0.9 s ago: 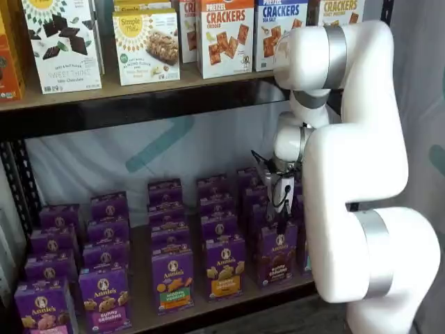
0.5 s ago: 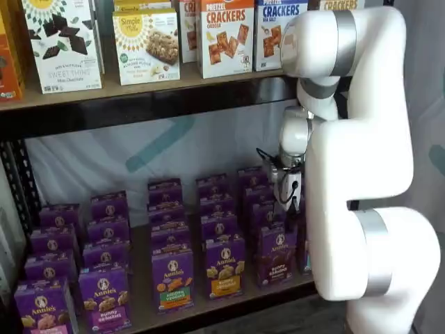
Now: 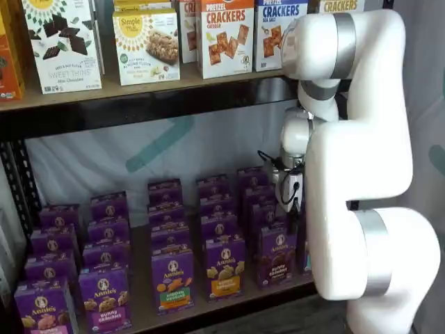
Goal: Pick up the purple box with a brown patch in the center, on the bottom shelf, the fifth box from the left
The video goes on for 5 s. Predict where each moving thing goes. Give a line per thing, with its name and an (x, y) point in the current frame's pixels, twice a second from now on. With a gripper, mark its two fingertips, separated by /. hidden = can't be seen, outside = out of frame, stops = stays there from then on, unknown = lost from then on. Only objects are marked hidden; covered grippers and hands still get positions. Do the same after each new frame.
purple Annie's box with brown patch: (276, 255) (276, 255) (276, 255) (276, 255) (276, 255) (276, 255) (276, 255) (277, 257) (278, 259) (280, 265) (283, 273)
robot gripper: (292, 234)/(284, 218) (286, 232)/(280, 216) (287, 233)/(280, 218) (288, 235)/(281, 219) (286, 238)/(280, 223) (285, 244)/(279, 229) (283, 248)/(279, 236) (282, 248)/(279, 237) (282, 247)/(279, 238) (283, 249)/(280, 241) (286, 256)/(284, 248)

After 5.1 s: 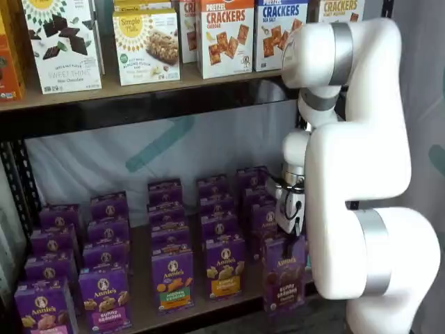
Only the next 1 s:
purple Annie's box with brown patch: (284, 275) (291, 295) (291, 301)
robot gripper: (287, 257)/(284, 249) (296, 278)/(292, 268) (299, 284)/(295, 274)

